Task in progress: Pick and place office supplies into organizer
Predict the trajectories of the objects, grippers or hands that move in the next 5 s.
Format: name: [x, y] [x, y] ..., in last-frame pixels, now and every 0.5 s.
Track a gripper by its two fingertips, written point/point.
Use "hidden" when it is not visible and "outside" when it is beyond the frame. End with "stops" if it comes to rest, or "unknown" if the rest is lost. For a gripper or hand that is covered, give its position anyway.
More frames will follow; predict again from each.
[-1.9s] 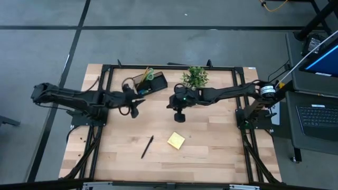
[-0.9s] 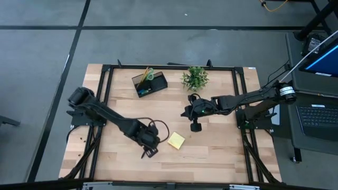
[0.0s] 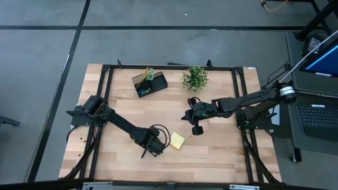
black pen: [147, 147] [146, 145] [148, 128] [152, 123] [155, 124] [149, 112] [143, 96] [136, 79] [137, 76] [140, 77] [143, 78]
robot's left gripper: [147, 141]/[150, 144] [148, 142]/[149, 143] [151, 127]/[151, 128] [156, 120]/[156, 121] [160, 126]/[160, 126] [152, 108]/[152, 108] [142, 81]/[143, 82] [138, 70]/[139, 71] [140, 70]/[141, 71] [142, 71]/[143, 71] [143, 72]/[145, 74]
robot's right gripper: [182, 119]/[182, 119] [182, 119]/[182, 119] [183, 119]/[183, 119] [183, 120]/[183, 120] [183, 120]/[183, 120] [182, 119]/[182, 119] [179, 110]/[179, 110] [179, 105]/[179, 105] stops

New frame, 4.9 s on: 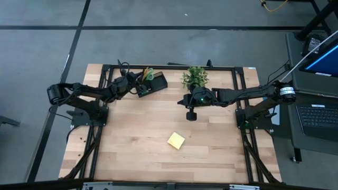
yellow sticky note pad: [176, 140] [176, 140] [176, 140] [176, 140] [176, 140] [176, 140] [176, 140] [176, 140] [176, 140] [177, 136] [175, 127]
robot's left gripper: [143, 73]/[144, 74] [142, 70]/[145, 73] [153, 94]/[154, 98] [162, 118]/[162, 122] [170, 137]/[169, 142] [174, 146]/[173, 152] [174, 143]/[173, 148] [175, 140]/[173, 145] [174, 139]/[172, 144] [173, 139]/[173, 139] [173, 132]/[173, 132]
robot's right gripper: [178, 103]/[178, 103] [178, 103]/[178, 103] [178, 105]/[178, 105] [185, 100]/[185, 100] [188, 103]/[188, 102] [188, 107]/[188, 107] [190, 117]/[190, 116] stops

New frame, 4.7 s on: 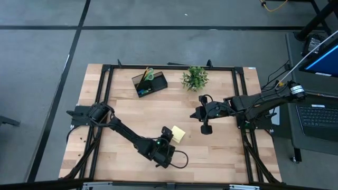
yellow sticky note pad: [177, 134] [173, 122] [167, 100] [162, 83] [161, 78] [158, 81] [158, 83] hidden hidden [158, 83] [158, 83]
robot's left gripper: [173, 135]/[173, 135] [171, 126]/[171, 126] [164, 102]/[164, 102] [160, 84]/[160, 84] [160, 80]/[160, 80] [157, 82]/[157, 82] [158, 81]/[159, 83] [158, 81]/[159, 84] [159, 78]/[160, 81] [157, 94]/[157, 94] [153, 107]/[153, 107]
robot's right gripper: [191, 118]/[191, 117] [191, 118]/[191, 117] [191, 118]/[191, 117] [191, 118]/[191, 117] [191, 118]/[191, 118] [191, 119]/[191, 118] [191, 118]/[191, 118] [191, 118]/[191, 118] [191, 118]/[191, 118] [195, 117]/[195, 116] [200, 115]/[200, 115]

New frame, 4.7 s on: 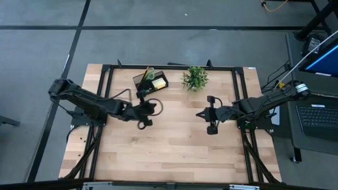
robot's left gripper: [156, 103]/[156, 103] [149, 105]/[149, 105] [140, 104]/[140, 104] stops
robot's right gripper: [196, 115]/[196, 115] [203, 112]/[203, 111] [211, 114]/[211, 113] [211, 115]/[211, 115] [221, 112]/[220, 111] [216, 111]/[216, 111] [215, 116]/[215, 116] [215, 118]/[215, 118] [215, 118]/[215, 117] [213, 111]/[213, 111] [213, 111]/[213, 111]

